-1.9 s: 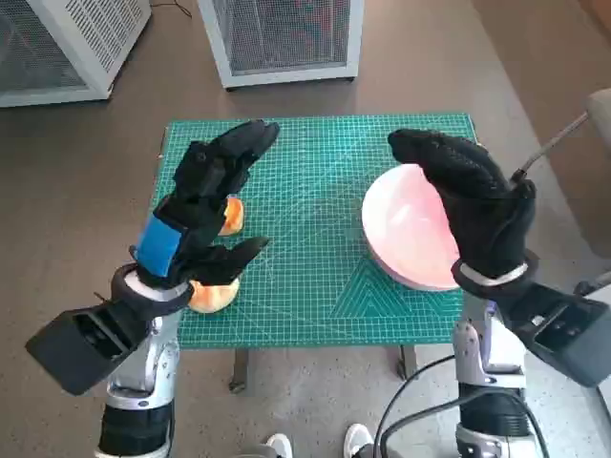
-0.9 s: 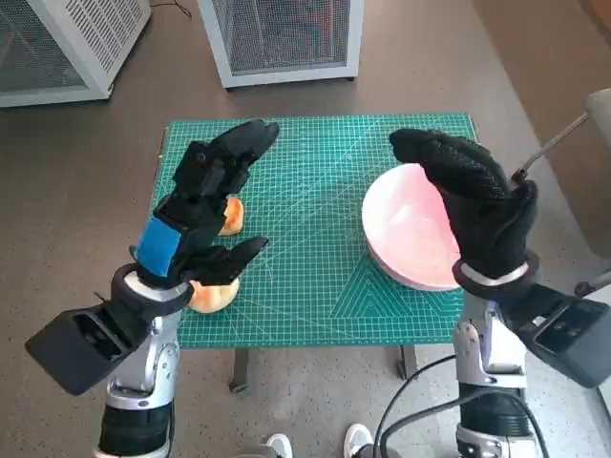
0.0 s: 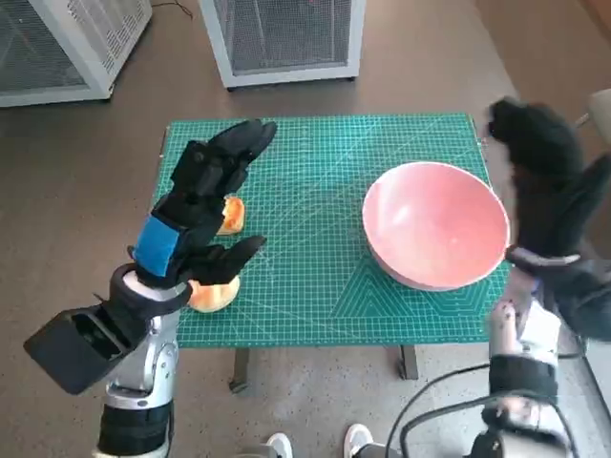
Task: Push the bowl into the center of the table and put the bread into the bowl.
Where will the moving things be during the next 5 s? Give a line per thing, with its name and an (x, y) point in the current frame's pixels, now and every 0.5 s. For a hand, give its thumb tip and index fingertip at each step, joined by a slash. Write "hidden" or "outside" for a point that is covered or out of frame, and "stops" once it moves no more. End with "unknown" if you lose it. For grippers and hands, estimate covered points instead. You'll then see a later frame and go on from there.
pink bowl: (434, 227) (434, 227) (434, 227) (417, 228) (389, 229) (360, 230) (327, 232) stops
hand on the left: (264, 239)/(275, 124) (262, 240)/(273, 127) (260, 238)/(269, 125) (253, 240)/(260, 127) (243, 245)/(249, 132) (234, 249)/(236, 137) (223, 253)/(223, 142) (208, 253)/(202, 143) (180, 224)/(158, 126) (185, 202)/(170, 103) (212, 223)/(221, 135)
hand on the right: (608, 157)/(494, 109) (609, 162)/(564, 108) (601, 177)/(538, 151) (570, 180)/(507, 167) (526, 176)/(475, 164) (485, 166)/(441, 159) (448, 150)/(405, 147) (454, 128)/(411, 125) (536, 90)/(458, 56) (555, 143)/(418, 95) (559, 164)/(416, 112)

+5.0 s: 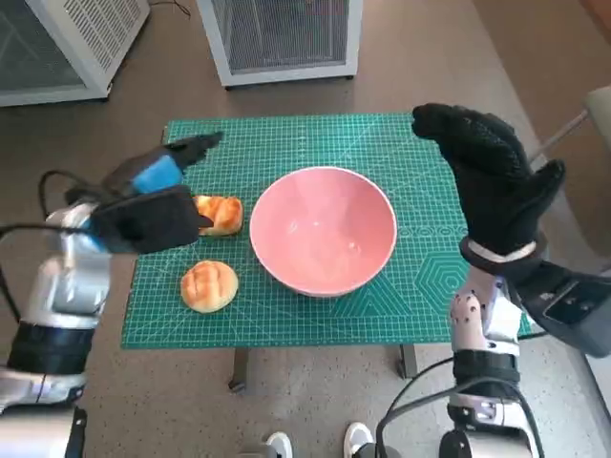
long bread roll: (208, 216) (208, 216) hidden (207, 212) (208, 186) (209, 161) (250, 177) (301, 204) (321, 219) (320, 227) (319, 235)
hand on the left: (212, 223)/(221, 135) (216, 239)/(235, 169) (217, 251)/(237, 189) (212, 235)/(229, 185) (207, 211)/(230, 161) (202, 187)/(232, 137) (240, 203)/(276, 154) (289, 228)/(332, 181) (289, 246)/(334, 187) (258, 258)/(301, 180) (226, 271)/(268, 172)
hand on the right: (559, 164)/(416, 112) (559, 168)/(417, 115) (554, 170)/(412, 119) (557, 173)/(413, 120) (554, 174)/(411, 123) (551, 176)/(408, 126) (549, 177)/(407, 129) (548, 178)/(407, 131) (545, 180)/(406, 133) (542, 183)/(404, 136) (539, 186)/(402, 139)

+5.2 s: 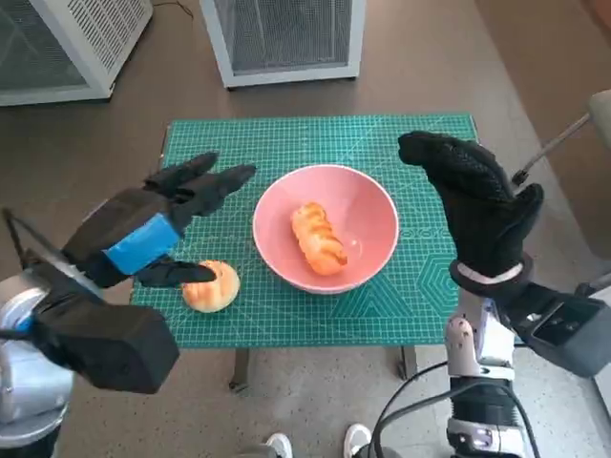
round bread bun: (211, 286) (211, 286) (211, 286) (211, 286) (208, 284) (202, 273) (198, 256) (226, 218) (293, 200) (325, 195) (330, 208)
hand on the left: (214, 276)/(255, 169) (198, 298)/(234, 199) (193, 311)/(231, 227) (197, 314)/(239, 244) (202, 310)/(241, 254) (202, 299)/(235, 257) (205, 284)/(230, 238) (232, 247)/(261, 198) (291, 227)/(330, 185) (320, 222)/(361, 183) (324, 229)/(365, 179)

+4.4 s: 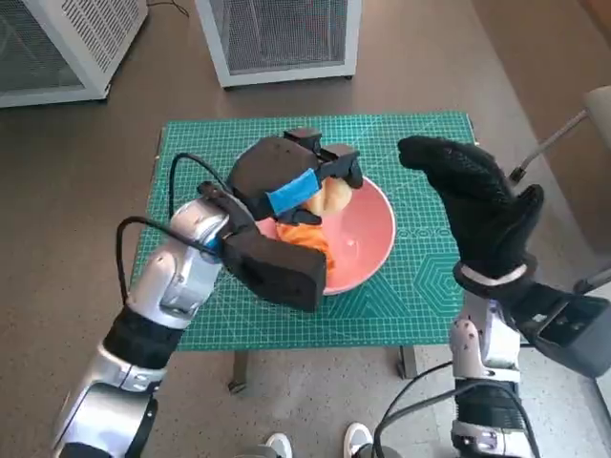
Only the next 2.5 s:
round bread bun: (324, 193) (329, 205) (334, 218) (343, 224) (349, 226) (349, 226)
hand on the left: (320, 220)/(360, 184) (323, 228)/(364, 180) (327, 235)/(368, 175) (330, 226)/(364, 143) (322, 212)/(341, 103) (300, 194)/(292, 62)
hand on the right: (538, 188)/(400, 144) (542, 190)/(405, 145) (546, 192)/(410, 146) (550, 184)/(411, 137) (558, 169)/(413, 119) (572, 146)/(419, 91)

